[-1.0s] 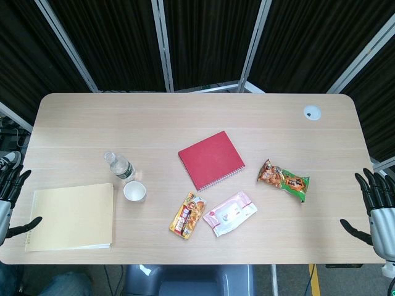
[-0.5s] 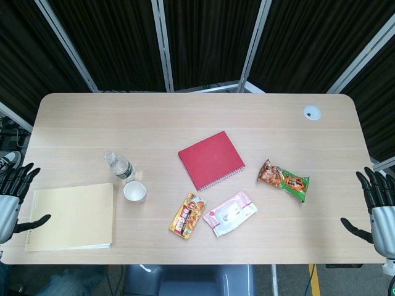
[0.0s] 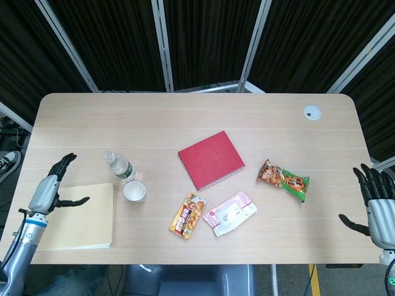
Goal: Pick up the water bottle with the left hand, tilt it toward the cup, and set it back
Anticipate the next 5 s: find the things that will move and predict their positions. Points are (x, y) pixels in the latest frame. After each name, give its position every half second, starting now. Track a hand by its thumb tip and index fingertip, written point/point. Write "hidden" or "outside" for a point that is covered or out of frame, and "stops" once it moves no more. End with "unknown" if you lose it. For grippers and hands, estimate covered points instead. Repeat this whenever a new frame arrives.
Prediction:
clear plastic water bottle: (121, 167) (121, 167) (121, 167) (121, 167) (121, 165) (122, 162) (119, 159) (105, 160) (93, 169) (93, 171) (97, 170)
left robot hand: (89, 198)/(76, 155) (105, 182)/(93, 144) (123, 178)/(114, 142) (130, 176)/(123, 140) (132, 171)/(128, 142) (131, 166)/(133, 151) (128, 165)/(130, 155) (114, 168)/(116, 154) (99, 179)/(103, 159) (95, 182)/(103, 162) (97, 181)/(108, 161)
right robot hand: (340, 215)/(354, 168) (342, 212)/(356, 166) (344, 211)/(359, 165) (344, 211)/(358, 166) (343, 212)/(357, 166) (344, 212)/(357, 167) (343, 213)/(357, 167) (344, 214)/(357, 168) (345, 214)/(358, 168) (346, 213)/(360, 168) (347, 213)/(362, 167)

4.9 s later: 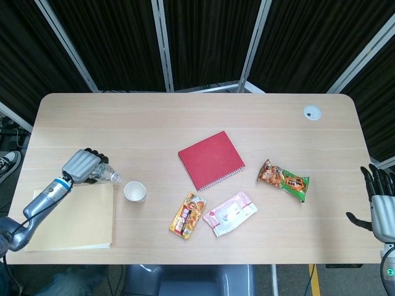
clear plastic water bottle: (96, 170) (98, 168) (100, 167) (101, 166) (101, 166) (101, 166) (102, 163) (109, 156) (117, 155) (121, 161) (121, 165)
left robot hand: (96, 181)/(108, 162) (98, 179)/(110, 160) (100, 179)/(114, 159) (100, 178)/(115, 158) (100, 178)/(115, 157) (100, 178)/(115, 158) (106, 173)/(114, 155) (118, 162)/(120, 150) (127, 160)/(127, 151) (131, 165)/(130, 151) (130, 170)/(126, 142)

